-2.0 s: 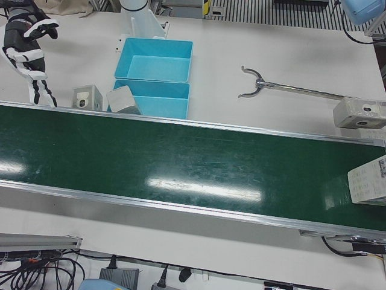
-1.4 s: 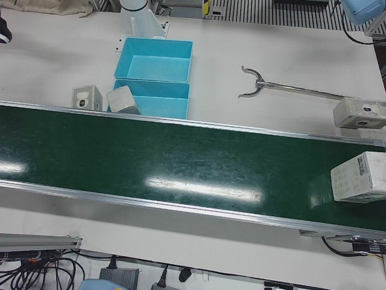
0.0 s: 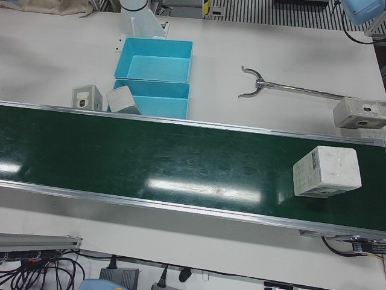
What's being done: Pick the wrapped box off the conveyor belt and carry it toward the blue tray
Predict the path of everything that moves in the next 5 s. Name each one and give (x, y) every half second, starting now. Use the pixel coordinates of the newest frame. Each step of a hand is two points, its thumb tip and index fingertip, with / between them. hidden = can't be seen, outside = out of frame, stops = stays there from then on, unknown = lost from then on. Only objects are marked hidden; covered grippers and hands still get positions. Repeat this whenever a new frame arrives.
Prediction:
white plastic-wrapped box: (327, 172) (311, 170) (295, 168) (279, 166) (264, 164) (249, 162) (234, 161) (219, 159) (202, 157) (186, 155) (171, 153)

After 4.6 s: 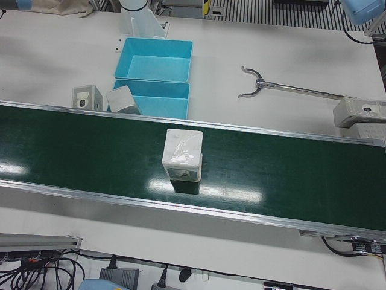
white plastic-wrapped box: (183, 155) (168, 153) (154, 151) (139, 150) (125, 148) (110, 147) (97, 145) (83, 144) (69, 142) (56, 140) (44, 139)

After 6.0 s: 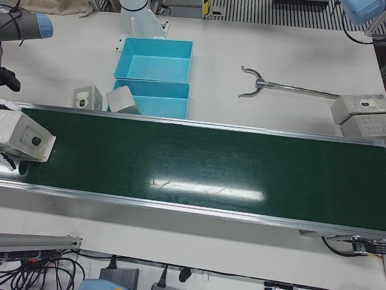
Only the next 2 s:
white plastic-wrapped box: (19, 137) (27, 108) (42, 77) (87, 39) (123, 9)
white printed box: hidden hidden (382, 185) (370, 183) (361, 181)
five-fingered robot hand: (20, 110)/(14, 169) (16, 79)/(28, 135) (23, 50)/(47, 103) (72, 25)/(88, 72) (112, 4)/(121, 48)

